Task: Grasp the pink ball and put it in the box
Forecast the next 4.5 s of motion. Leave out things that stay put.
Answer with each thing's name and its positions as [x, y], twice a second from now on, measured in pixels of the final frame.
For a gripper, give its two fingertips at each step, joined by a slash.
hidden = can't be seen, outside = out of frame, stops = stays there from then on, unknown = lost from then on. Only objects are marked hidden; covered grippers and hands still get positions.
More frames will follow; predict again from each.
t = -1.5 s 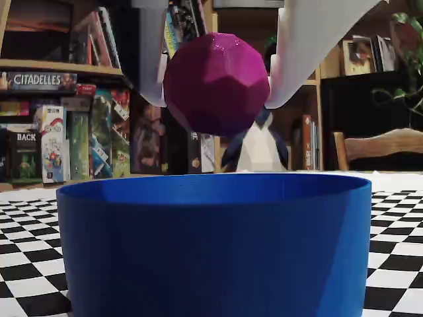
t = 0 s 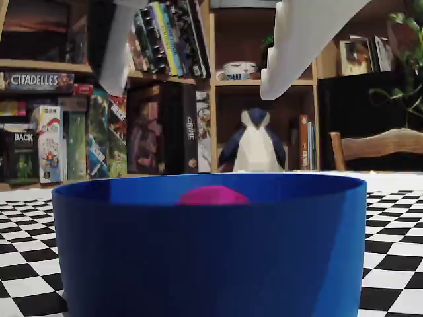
white robot gripper: [117, 93]/[266, 98] outside outside outside [234, 60]/[241, 63] [239, 169]/[243, 173] [239, 180]/[242, 184] [239, 184]/[242, 189] stops

